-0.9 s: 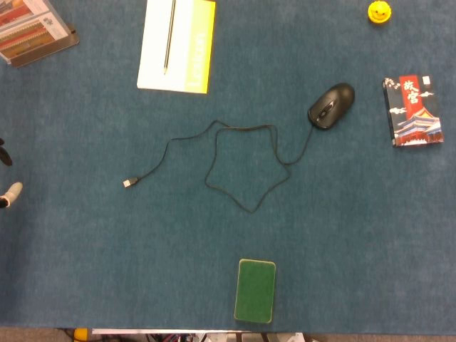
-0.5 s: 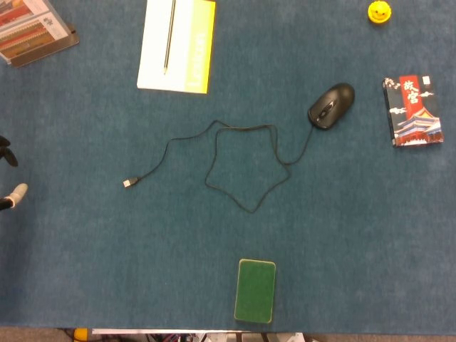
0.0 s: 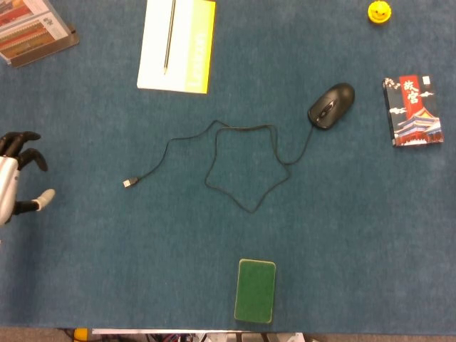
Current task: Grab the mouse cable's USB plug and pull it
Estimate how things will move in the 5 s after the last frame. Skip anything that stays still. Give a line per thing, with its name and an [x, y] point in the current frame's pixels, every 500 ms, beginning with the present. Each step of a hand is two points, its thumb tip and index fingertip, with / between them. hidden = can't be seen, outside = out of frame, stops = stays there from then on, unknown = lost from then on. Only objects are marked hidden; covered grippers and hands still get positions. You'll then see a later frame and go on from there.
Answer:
left robot hand: [52, 192]/[46, 170] [75, 187]/[72, 162] [96, 186]/[94, 160] [111, 182]/[112, 164] [127, 182]/[125, 168] [132, 180]/[125, 168] [130, 181]/[121, 168] [129, 182]/[120, 169] [131, 185]/[124, 169] stops

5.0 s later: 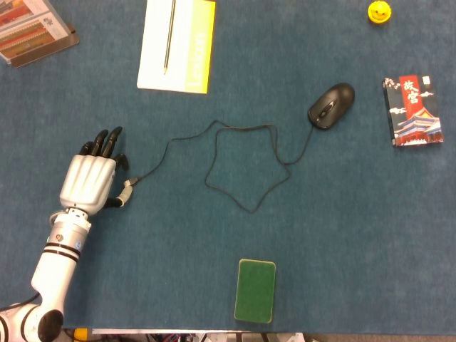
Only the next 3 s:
mouse cable's USB plug: [131, 182] [131, 182] [130, 182] [129, 180] [123, 167] [139, 166] [149, 168]
left robot hand: [130, 186]/[127, 169] [130, 186]/[128, 171] [128, 185]/[126, 177] [125, 183]/[124, 175] [118, 172]/[117, 163] [136, 171]/[132, 163] [145, 174]/[141, 165]

